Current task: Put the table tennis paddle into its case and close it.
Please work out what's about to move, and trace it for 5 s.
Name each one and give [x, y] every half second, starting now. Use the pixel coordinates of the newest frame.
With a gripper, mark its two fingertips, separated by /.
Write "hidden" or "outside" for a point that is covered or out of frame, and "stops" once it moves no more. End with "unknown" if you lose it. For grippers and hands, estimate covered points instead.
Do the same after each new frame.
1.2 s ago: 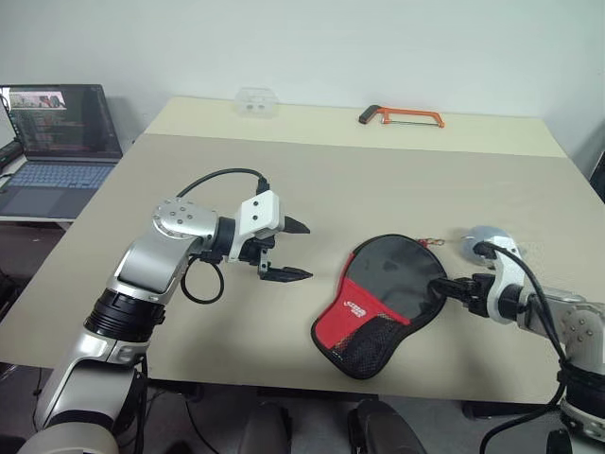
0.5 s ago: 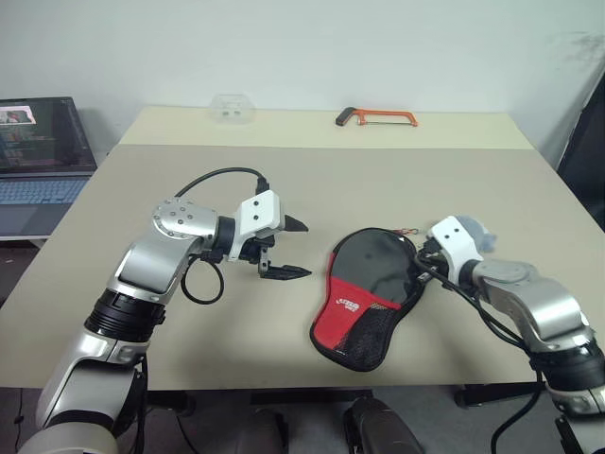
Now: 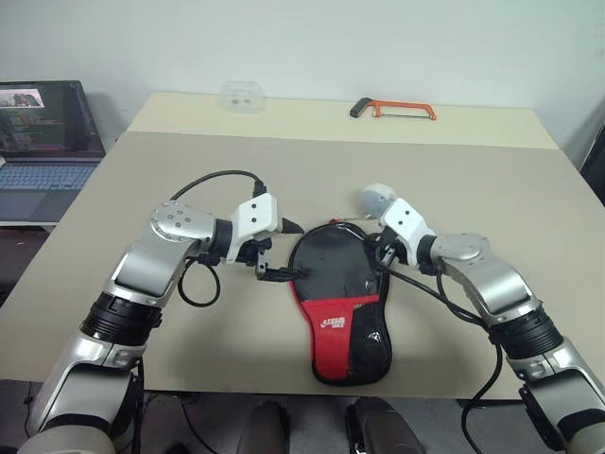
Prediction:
red and black paddle case: [340, 300] [347, 322] [348, 315] [354, 307] [351, 318] stops
blue and white plush keychain: [380, 202] [399, 217] [391, 215] [389, 214] [388, 214] [388, 214] [387, 214] [384, 215] [382, 215] [402, 209] [435, 210]
left gripper: [305, 274]/[304, 233] [305, 276]/[302, 235] [312, 273]/[308, 231] [311, 273]/[307, 231] [316, 273]/[312, 232] [342, 274]/[338, 231] [374, 290]/[362, 254] [378, 293]/[363, 259] [379, 293]/[364, 258] [380, 289]/[364, 257] [374, 278]/[358, 252]
right gripper: [369, 253]/[372, 246] [377, 270]/[380, 263] [373, 263]/[376, 256] [377, 256]/[380, 249] [379, 258]/[386, 244] [390, 219]/[410, 185] [393, 178]/[416, 147] [376, 191]/[399, 154] [365, 213]/[384, 184] [387, 209]/[402, 190] [420, 211]/[434, 193]

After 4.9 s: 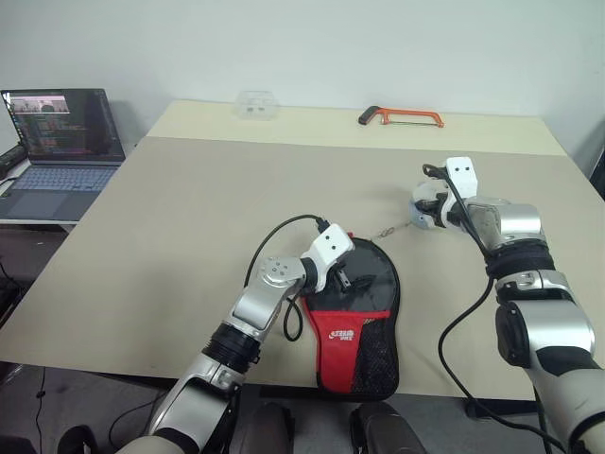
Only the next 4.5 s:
blue and white plush keychain: [430, 204] [454, 234] [458, 272] [459, 331] [459, 384] hidden [448, 395] [448, 373] [447, 351] [444, 332]
left gripper: [375, 278]/[359, 252] [370, 279]/[354, 253] [370, 281]/[355, 253] [368, 284]/[355, 255] [366, 285]/[354, 256] [359, 288]/[349, 258] [359, 287]/[349, 257] [316, 263]/[307, 228] [272, 239]/[264, 199] [214, 212]/[206, 169]
right gripper: [415, 204]/[429, 187] [438, 236]/[452, 216] [448, 280]/[465, 259] [456, 343]/[463, 314] [457, 412]/[455, 380] [445, 452]/[441, 447] [452, 413]/[448, 375] [487, 365]/[487, 325] [523, 316]/[525, 276] [573, 272]/[580, 230]

